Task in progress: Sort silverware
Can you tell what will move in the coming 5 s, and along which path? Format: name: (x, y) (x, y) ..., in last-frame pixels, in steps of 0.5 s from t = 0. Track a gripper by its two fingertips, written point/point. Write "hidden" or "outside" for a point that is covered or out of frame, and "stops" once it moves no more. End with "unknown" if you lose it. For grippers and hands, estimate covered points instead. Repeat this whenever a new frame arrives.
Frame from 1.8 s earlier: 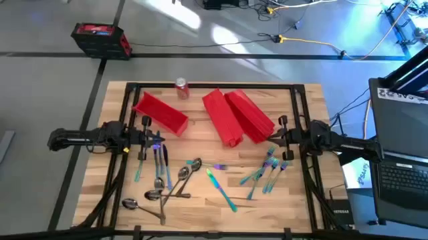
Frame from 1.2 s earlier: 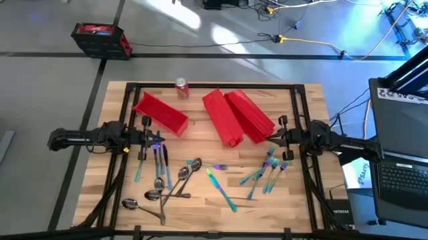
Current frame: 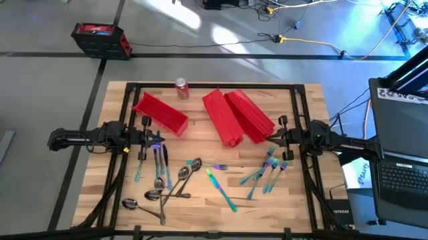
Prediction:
robot's right gripper: (265, 139)/(265, 139) (265, 139)/(265, 139) (265, 139)/(265, 139) (265, 139)/(265, 139) (265, 139)/(265, 139) (265, 139)/(265, 139) (264, 137)/(264, 137) (264, 139)/(264, 139) (264, 134)/(264, 132) (254, 127)/(256, 117) (252, 131)/(256, 121)

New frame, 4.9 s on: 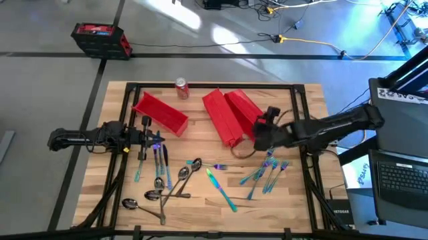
robot's right gripper: (252, 128)/(256, 118) (263, 136)/(269, 128) (257, 137)/(264, 130) (258, 131)/(263, 123) (257, 126)/(261, 119) (257, 124)/(260, 119) (258, 122)/(259, 120) (257, 122)/(258, 121) (253, 125)/(258, 117) (251, 125)/(256, 115) (251, 121)/(257, 111)

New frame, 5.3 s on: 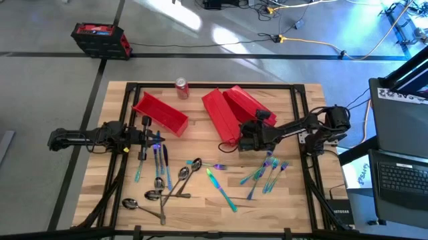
red plastic bin: (249, 111) (249, 110) (250, 109) (253, 108) (258, 104) (263, 99) (268, 98) (268, 103) (266, 107) (265, 109) (264, 111)
robot's right gripper: (252, 118)/(257, 109) (256, 113)/(258, 109) (258, 111)/(259, 110) (262, 109)/(262, 109) (269, 105)/(269, 105) (272, 100)/(272, 100) (281, 104)/(281, 104) (274, 112)/(274, 112) (272, 117)/(272, 117) stops

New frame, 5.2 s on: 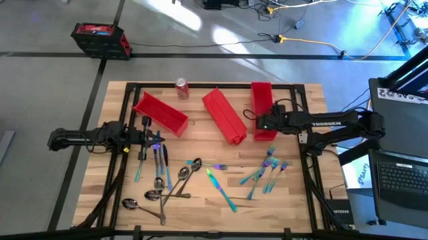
robot's left gripper: (166, 140)/(166, 140) (166, 140)/(166, 140) (166, 140)/(166, 140) (166, 140)/(166, 140) (166, 140)/(166, 140) (166, 140)/(166, 140) (166, 137)/(166, 137) (161, 132)/(161, 132) (138, 129)/(138, 129) (143, 129)/(143, 129) (152, 128)/(152, 128)
robot's right gripper: (271, 120)/(271, 120) (269, 122)/(269, 122) (268, 122)/(268, 122) (266, 123)/(269, 123) (268, 116)/(272, 116) (263, 101)/(266, 99) (261, 95)/(265, 94) (258, 99)/(261, 98) (249, 105)/(252, 103) (239, 112)/(242, 110) (233, 113)/(236, 112)

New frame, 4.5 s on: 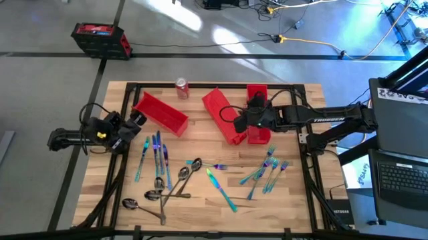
robot's left gripper: (143, 129)/(143, 129) (152, 128)/(152, 128) (154, 127)/(154, 127) (156, 128)/(156, 128) (158, 129)/(158, 129) (158, 129)/(158, 129) (158, 128)/(158, 128) (160, 129)/(160, 129) (160, 126)/(160, 126) stops
robot's right gripper: (239, 112)/(242, 110) (233, 113)/(236, 112) (228, 99)/(235, 97) (220, 94)/(228, 89) (220, 98)/(227, 94) (218, 102)/(225, 99) (217, 110)/(222, 107) (216, 110)/(219, 109) (215, 111)/(217, 110) (211, 111)/(212, 110) (208, 109)/(208, 109)

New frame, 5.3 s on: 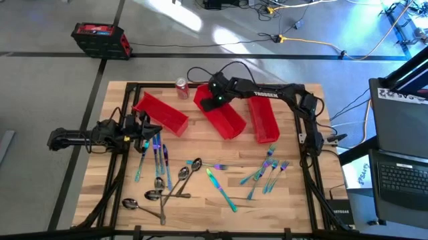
red plastic bin: (220, 111) (225, 113) (230, 114) (233, 117) stops
robot's right gripper: (205, 109)/(205, 109) (209, 110)/(209, 110) (217, 108)/(217, 108) (223, 109)/(224, 109) (222, 109)/(223, 109) (222, 110)/(223, 110) (221, 106)/(222, 106) (240, 96)/(241, 96) (259, 102)/(260, 101) (277, 104)/(278, 104) (275, 104)/(276, 104)

